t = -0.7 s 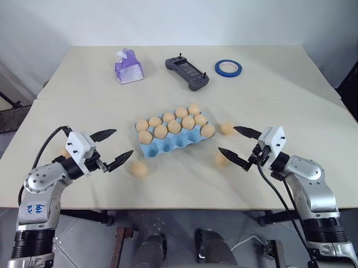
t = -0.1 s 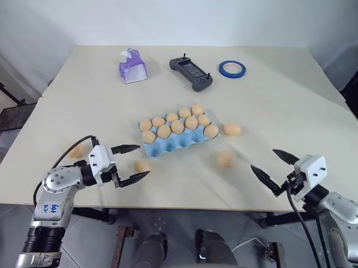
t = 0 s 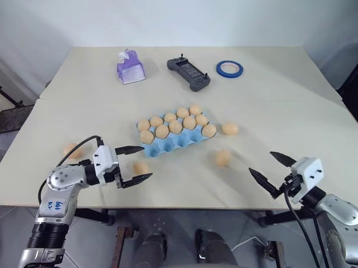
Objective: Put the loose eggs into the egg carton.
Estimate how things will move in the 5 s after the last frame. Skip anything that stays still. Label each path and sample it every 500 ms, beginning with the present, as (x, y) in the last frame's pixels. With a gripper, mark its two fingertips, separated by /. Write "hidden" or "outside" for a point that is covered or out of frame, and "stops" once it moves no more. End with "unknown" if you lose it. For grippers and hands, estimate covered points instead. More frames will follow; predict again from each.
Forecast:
brown egg: (223, 158) (222, 157) (220, 157) (200, 131) (196, 132) (191, 133) (190, 132) (188, 133) (187, 133) stops
brown egg: (230, 129) (229, 129) (228, 128) hidden (229, 129) (225, 128) (224, 127) (222, 129) (206, 132) (187, 136) (172, 139)
brown egg: (141, 168) (140, 169) (139, 169) (138, 169) (140, 168) (137, 169) (136, 169) (135, 170) (133, 170) stops
brown egg: (73, 151) (71, 152) (69, 152) (69, 152) (73, 151) (68, 153) (67, 154) (64, 155) (63, 156) (61, 157) (59, 158)
left gripper: (145, 148)/(153, 174) (143, 150)/(151, 175) (140, 151)/(150, 177) (135, 150)/(146, 174) (133, 149)/(146, 172) (137, 141)/(150, 163) (139, 144)/(151, 166) (138, 145)/(151, 167) (133, 145)/(147, 167) (127, 147)/(143, 167) (115, 151)/(132, 169)
right gripper: (270, 152)/(248, 168) (246, 150)/(229, 164) (223, 149)/(210, 161) (203, 123)/(189, 136) (219, 121)/(203, 138) (258, 146)/(238, 159) (240, 125)/(226, 140) (224, 122)/(215, 132) (208, 121)/(199, 134) (190, 118)/(180, 137) (187, 122)/(178, 146)

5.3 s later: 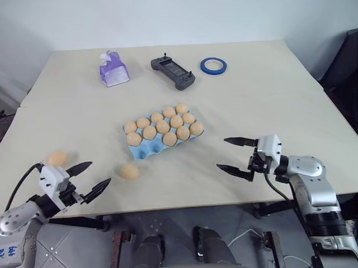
brown egg: (130, 171) (132, 170) (134, 170) (139, 151) (158, 132) (158, 145) stops
brown egg: (58, 159) (60, 157) (58, 158) (65, 154) (61, 156) (60, 157) (63, 156) (63, 156) (68, 154) (108, 144) (138, 148)
left gripper: (92, 162)/(111, 178) (111, 166)/(128, 183) (136, 160)/(149, 170) (143, 141)/(153, 153) (157, 121)/(167, 133) (122, 131)/(139, 148) (55, 157)/(83, 162) (24, 158)/(54, 153) (59, 150)/(79, 149) (108, 136)/(118, 145) (136, 139)/(145, 151)
right gripper: (224, 140)/(216, 165) (222, 154)/(217, 180) (214, 154)/(209, 180) (214, 151)/(208, 177) (213, 147)/(204, 172) (211, 146)/(202, 171) (205, 141)/(197, 167) (200, 138)/(193, 165) (197, 138)/(190, 164) (203, 143)/(195, 169) (207, 145)/(197, 170)

